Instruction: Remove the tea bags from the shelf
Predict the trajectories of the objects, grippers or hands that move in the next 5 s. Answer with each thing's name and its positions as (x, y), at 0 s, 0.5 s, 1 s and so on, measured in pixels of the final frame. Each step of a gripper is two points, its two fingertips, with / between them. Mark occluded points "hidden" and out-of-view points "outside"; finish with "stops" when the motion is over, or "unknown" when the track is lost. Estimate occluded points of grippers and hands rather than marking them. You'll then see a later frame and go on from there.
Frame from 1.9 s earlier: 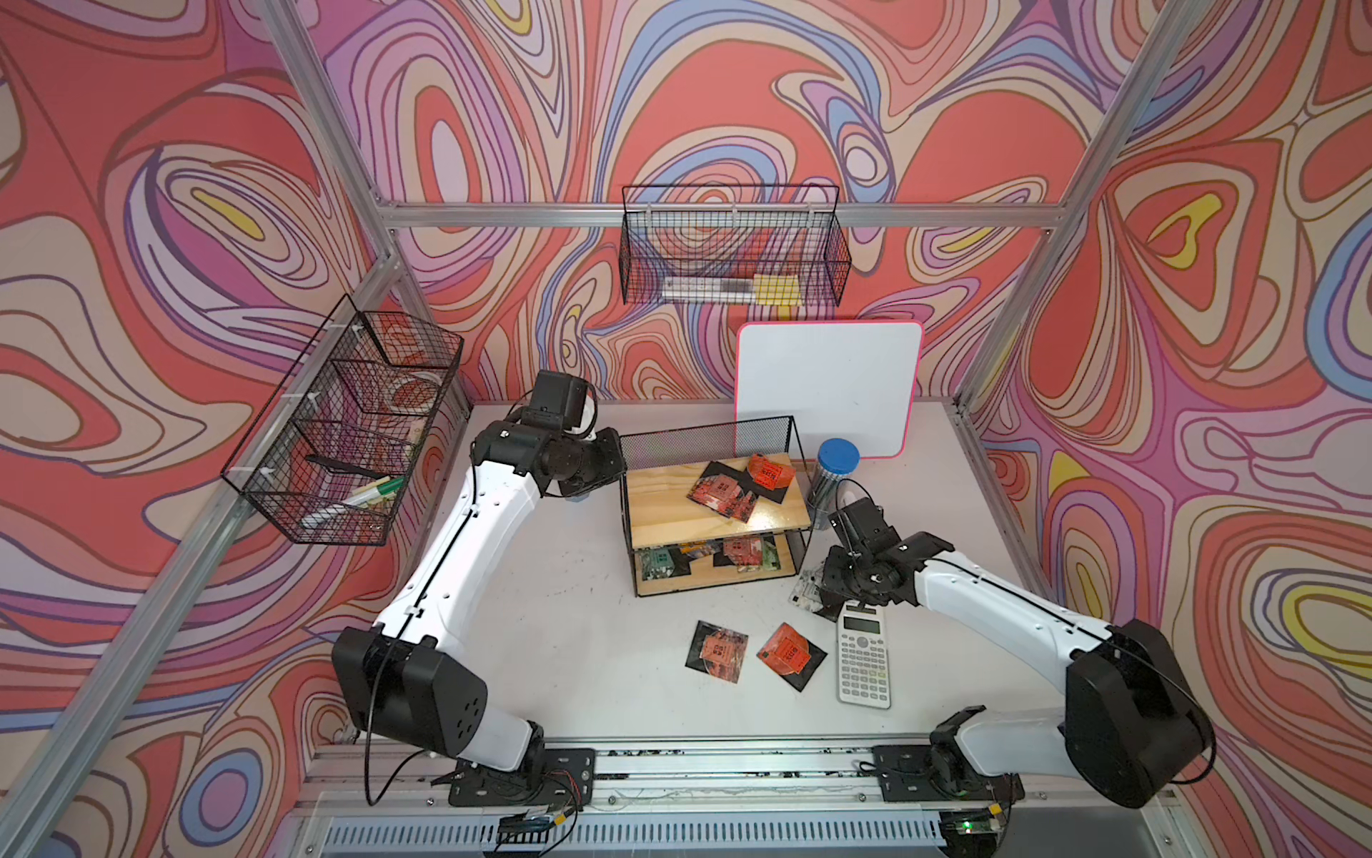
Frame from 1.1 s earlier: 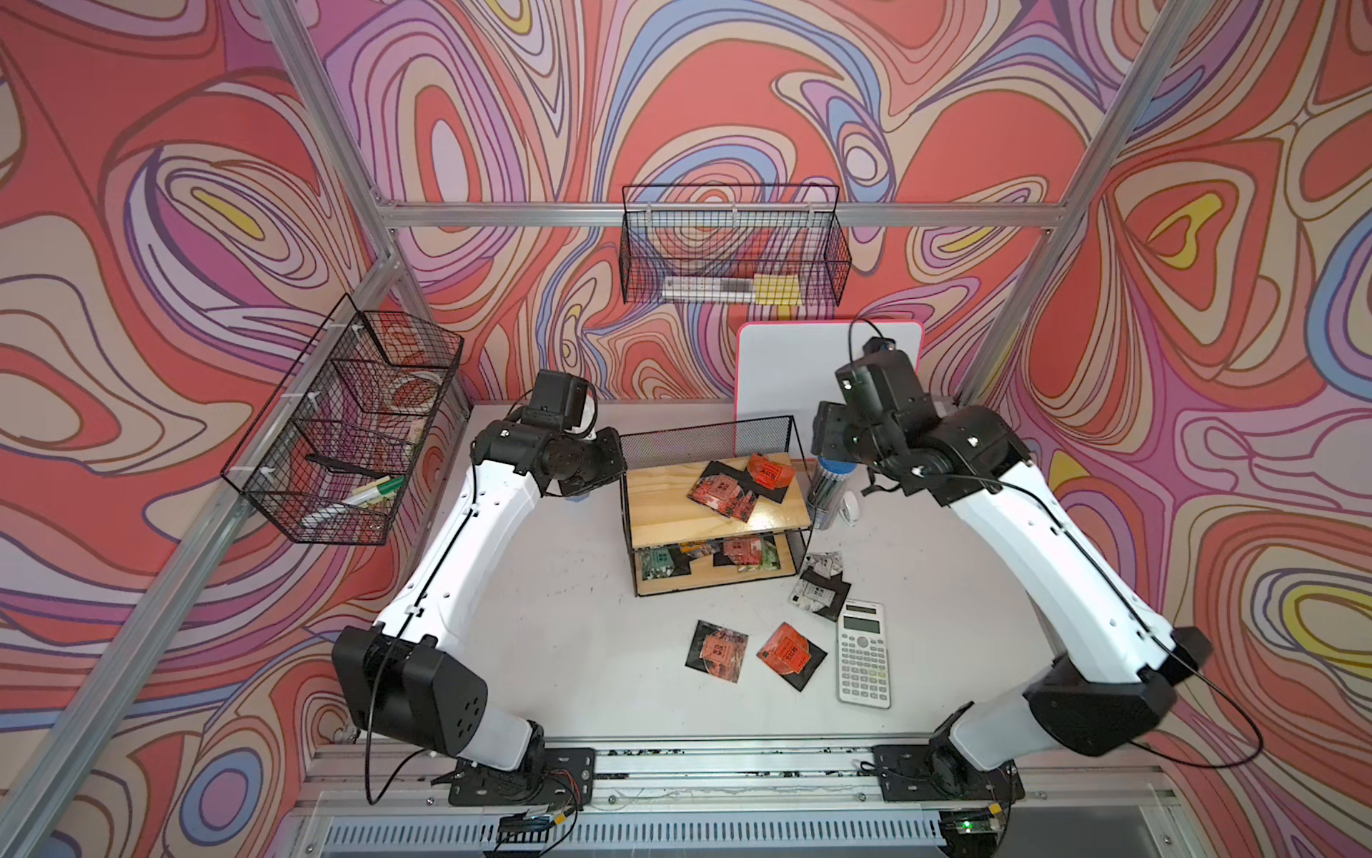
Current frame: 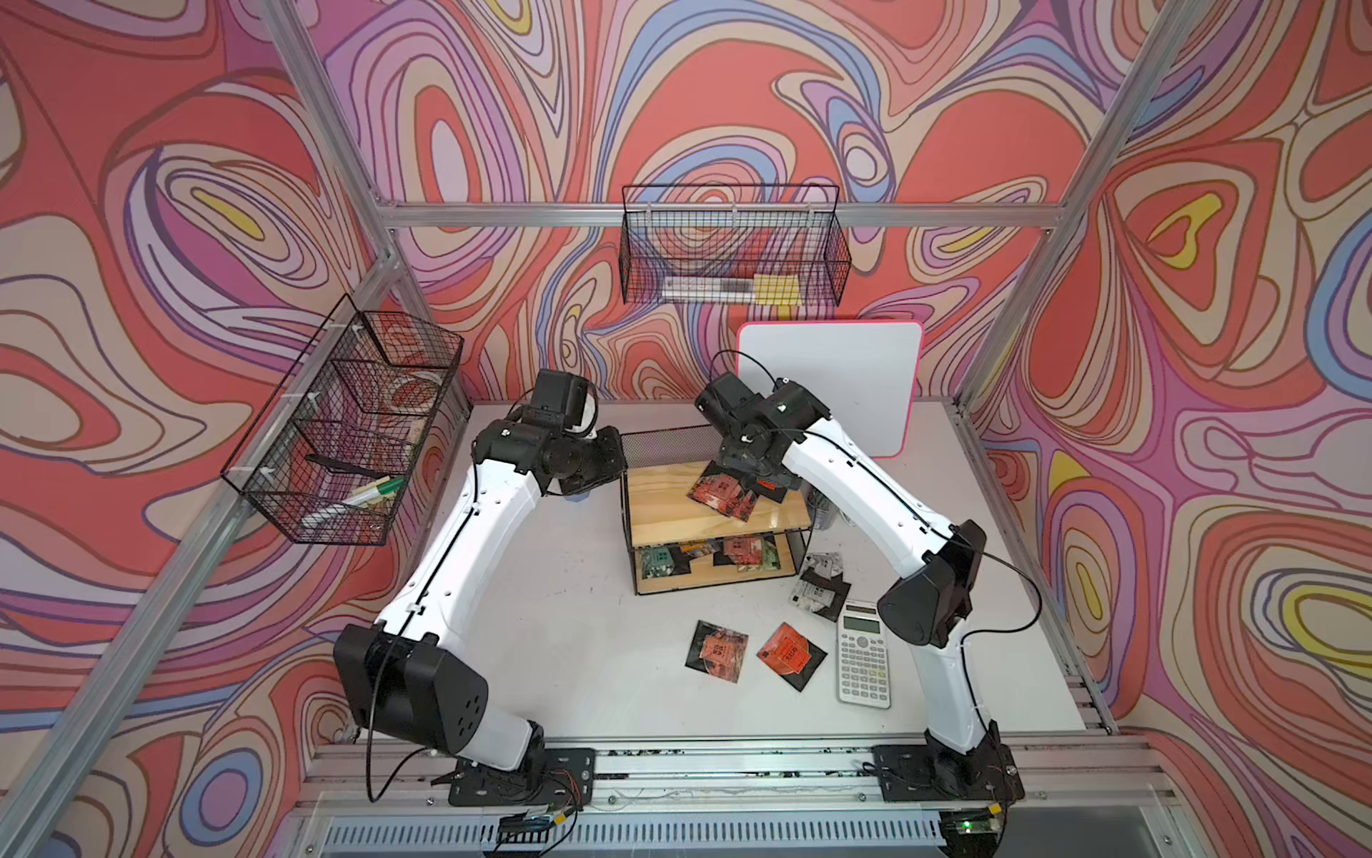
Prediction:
orange-red tea bag: (770, 474) (770, 474) (770, 474) (770, 474) (770, 474) hidden hidden (816, 425) (851, 444) hidden hidden
robot's right gripper: (740, 453)/(789, 469) (740, 460)/(786, 477) (747, 467)/(782, 481) (755, 468)/(771, 476) (761, 471)/(764, 472) (759, 466)/(761, 467) (755, 431)/(758, 432) (808, 424)/(811, 424) (865, 499)/(868, 500) (851, 553)/(853, 555) (838, 571)/(840, 572)

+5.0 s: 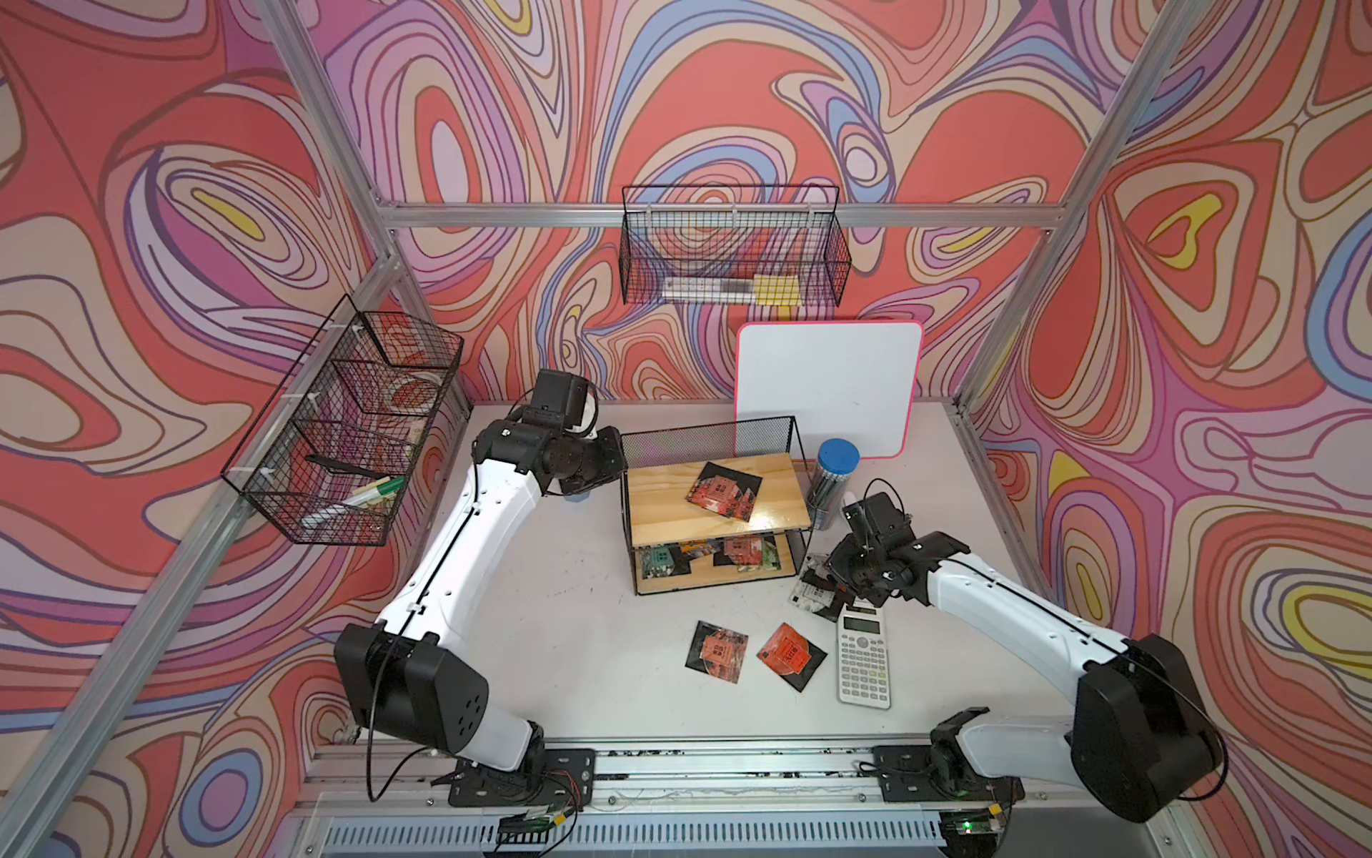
red and black tea bag: (722, 491) (722, 491) (722, 491) (722, 491) (722, 491) (722, 491) (722, 491) (721, 491) (717, 486) (725, 473) (777, 472)
robot's right gripper: (838, 571)/(840, 572) (832, 567)/(855, 585) (848, 521)/(878, 545) (747, 456)/(791, 465) (721, 480)/(765, 483) (708, 482)/(749, 481) (713, 489)/(745, 489) (722, 487)/(739, 487) (727, 482)/(731, 482) (713, 456)/(717, 457) (791, 463)/(795, 464)

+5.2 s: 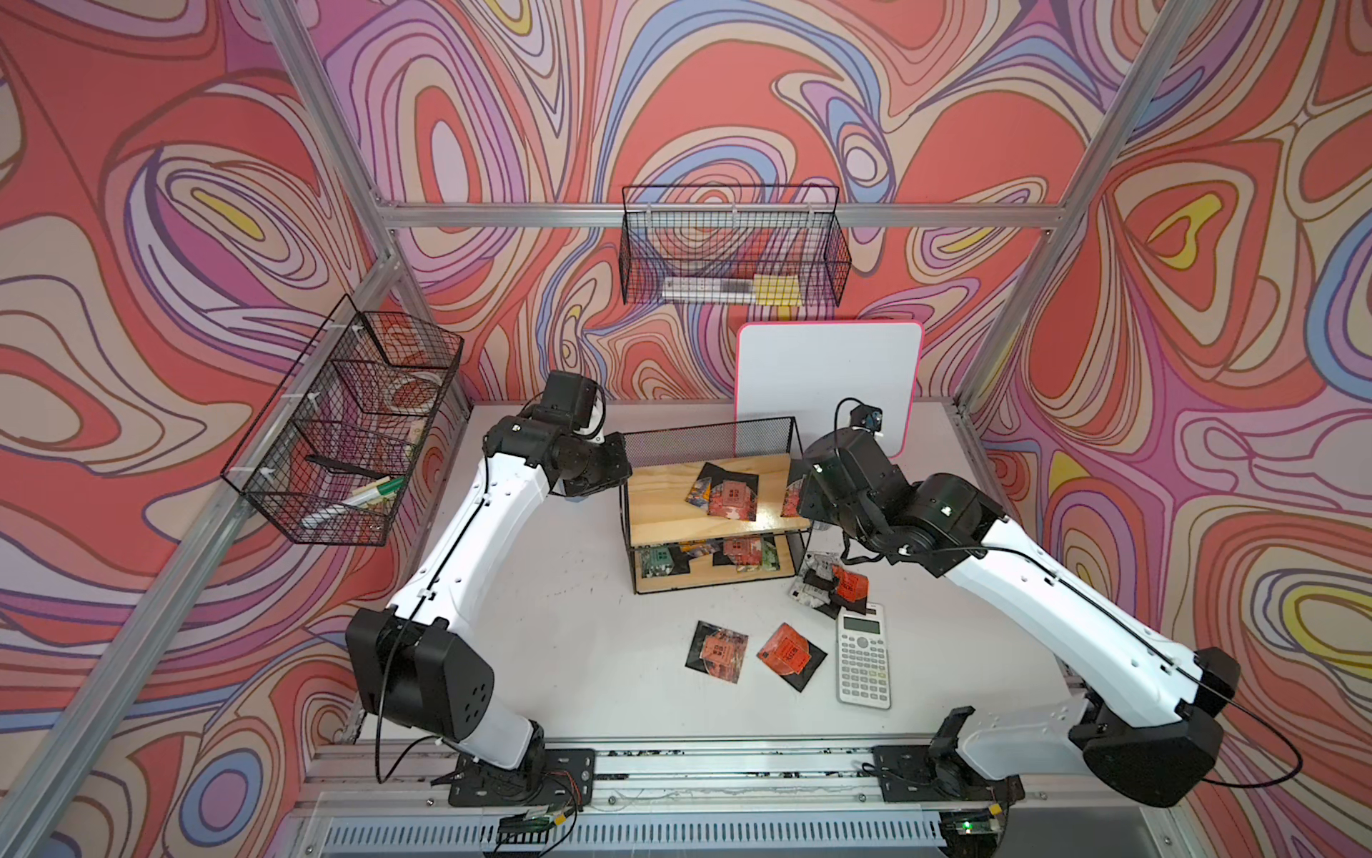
red and black tea bag: (802, 489) (853, 582) (845, 603) (837, 614) (831, 621) stops
robot's right gripper: (817, 481)/(820, 482) (873, 581)/(876, 583) (856, 606)/(859, 608) (846, 606)/(856, 613) (842, 602)/(865, 617) (859, 505)/(893, 523) (774, 457)/(820, 460) (714, 479)/(761, 476) (708, 490)/(754, 484) (711, 498)/(749, 494) (716, 496)/(741, 495)

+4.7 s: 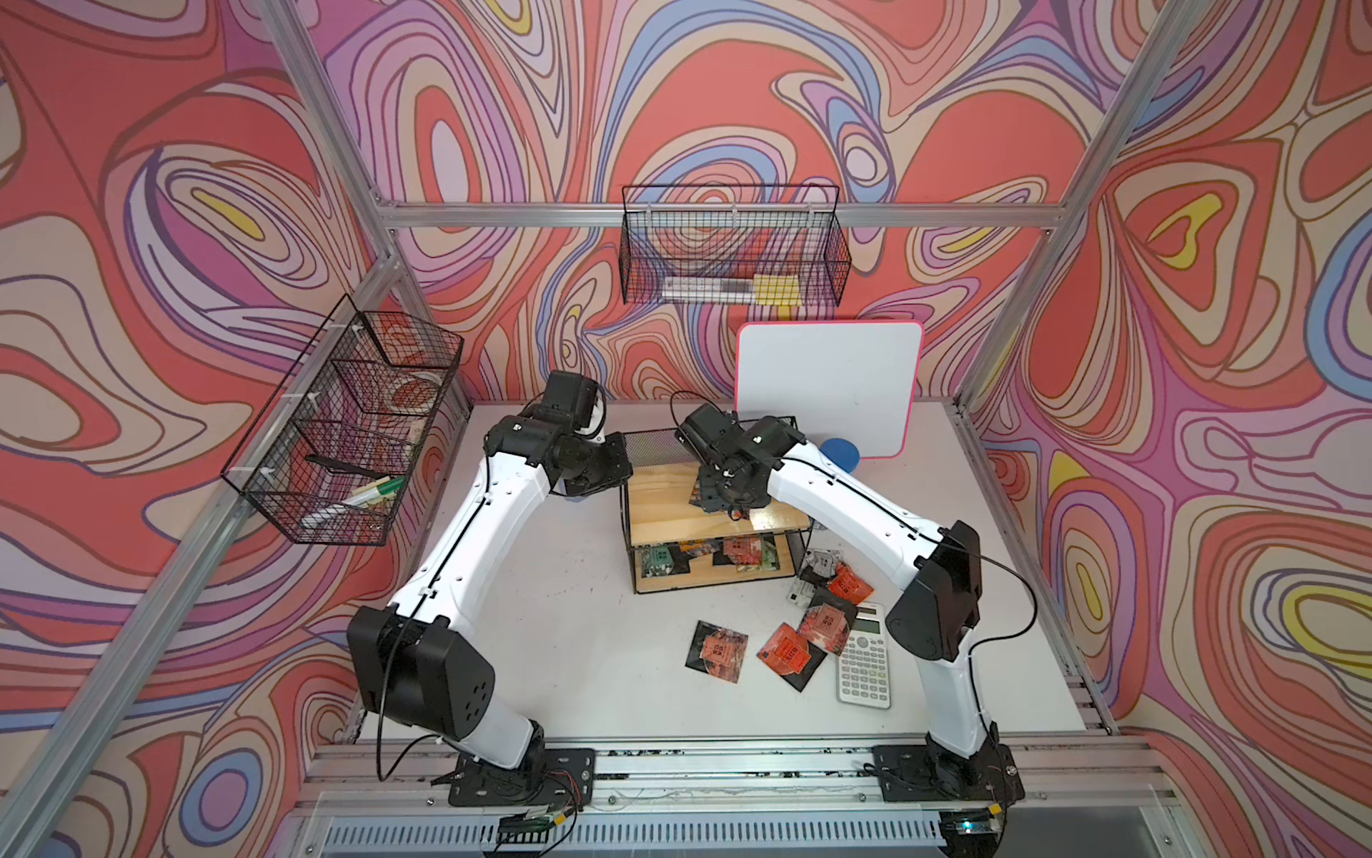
red and black tea bag: (731, 495) (731, 495) (731, 490) hidden hidden hidden (862, 584) stops
robot's right gripper: (714, 497)/(743, 494) (720, 496)/(739, 495) (730, 492)/(737, 492) (754, 452)/(759, 453) (878, 494)/(882, 496) (840, 564)/(849, 570) (829, 562)/(849, 576) (828, 534)/(861, 556) (773, 428)/(825, 436) (688, 481)/(740, 471) (689, 496)/(734, 487)

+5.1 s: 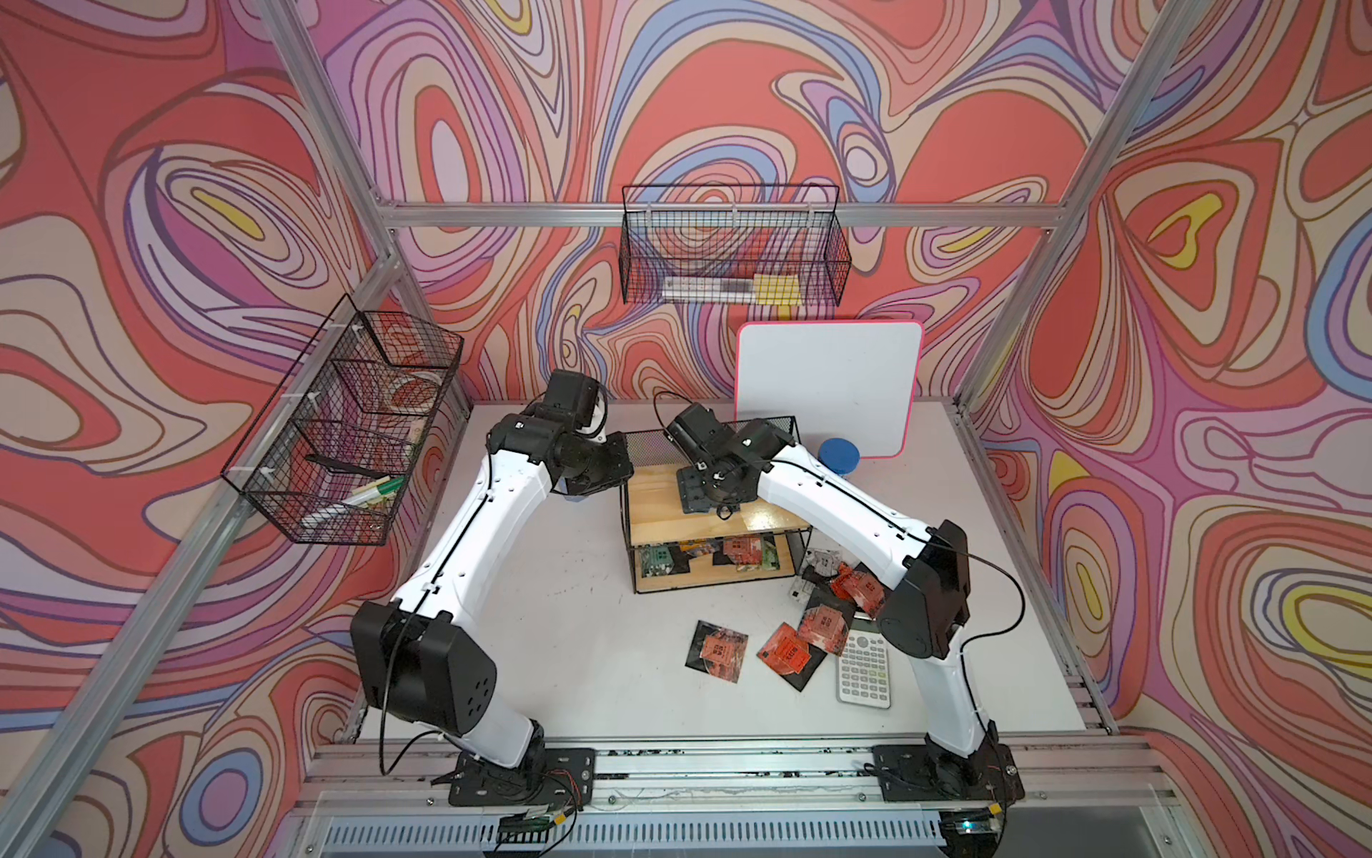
dark tea bag with yellow label: (714, 489) (714, 489) (714, 489) hidden hidden hidden (840, 583) stops
robot's right gripper: (690, 496)/(730, 489) (708, 492)/(720, 491) (713, 491)/(715, 490) (755, 449)/(757, 449) (877, 505)/(879, 506) (839, 559)/(843, 562) (828, 557)/(848, 573) (836, 542)/(862, 566) (769, 584)/(779, 593) (749, 558)/(753, 568) (749, 543)/(750, 551)

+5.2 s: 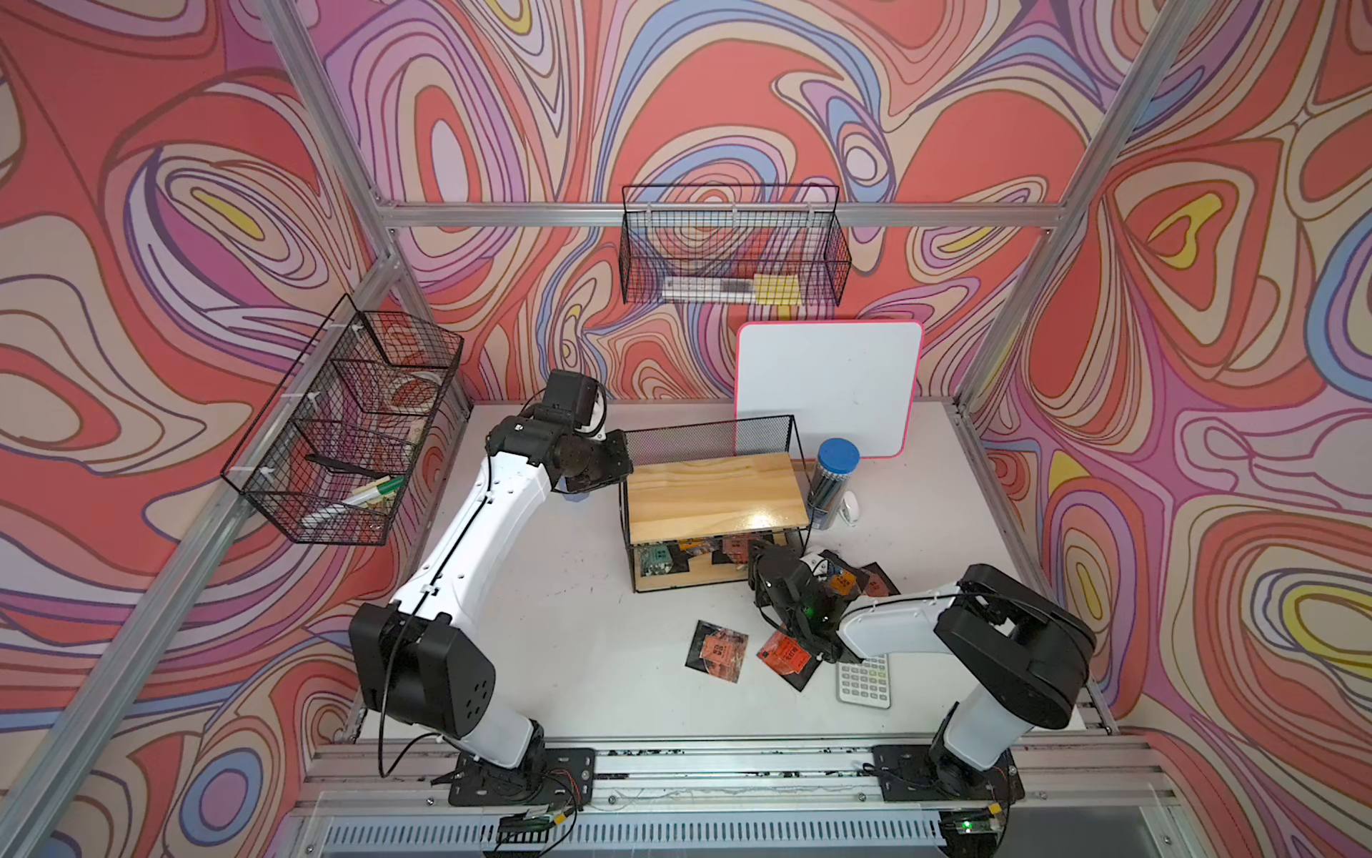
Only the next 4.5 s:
robot's right gripper: (750, 543)/(750, 550) (771, 549)/(770, 556) (771, 546)/(770, 552) (767, 549)/(766, 554) (767, 553)/(767, 559) (767, 552)/(767, 558) (775, 547)/(775, 560) (776, 555)/(777, 580) (769, 553)/(769, 582) (775, 564)/(778, 596)

